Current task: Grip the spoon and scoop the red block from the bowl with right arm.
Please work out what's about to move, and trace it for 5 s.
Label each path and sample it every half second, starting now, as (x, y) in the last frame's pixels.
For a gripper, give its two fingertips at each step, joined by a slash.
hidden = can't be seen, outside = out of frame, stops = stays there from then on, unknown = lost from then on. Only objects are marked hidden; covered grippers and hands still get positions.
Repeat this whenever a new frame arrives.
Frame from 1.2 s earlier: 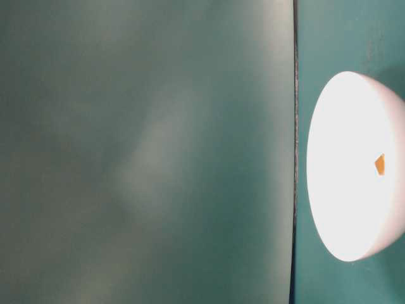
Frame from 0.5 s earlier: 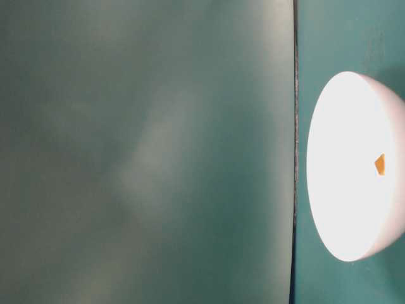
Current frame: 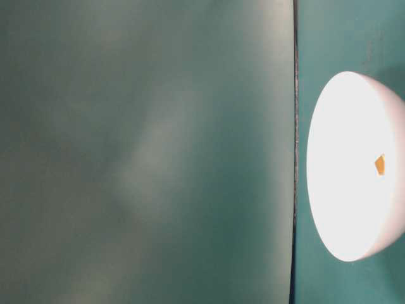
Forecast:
red plastic spoon: hidden hidden hidden hidden hidden hidden hidden (327, 32) (256, 87) (268, 105) (319, 96)
robot's right gripper: outside outside outside outside outside outside outside outside (176, 29)/(200, 37) (225, 72)/(237, 64) (283, 64)/(280, 62)

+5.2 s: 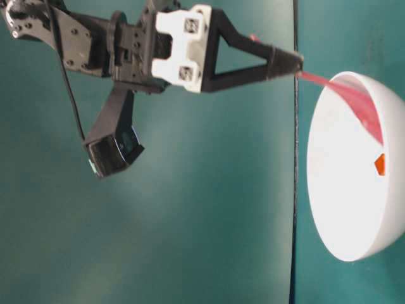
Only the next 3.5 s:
red plastic spoon: (339, 92) (340, 117) (341, 141) (340, 167) (313, 152) (230, 120) (177, 107) (161, 105)
small red block: (383, 165) (383, 189) (383, 213) (373, 231) (331, 209) (238, 172) (182, 158) (168, 156)
robot's right gripper: (300, 73)/(293, 71) (309, 120)/(300, 114) (324, 115)/(312, 112) (311, 152)/(301, 145) (293, 131)/(288, 123) (201, 75)/(210, 74) (125, 51)/(144, 56) (123, 53)/(142, 58)

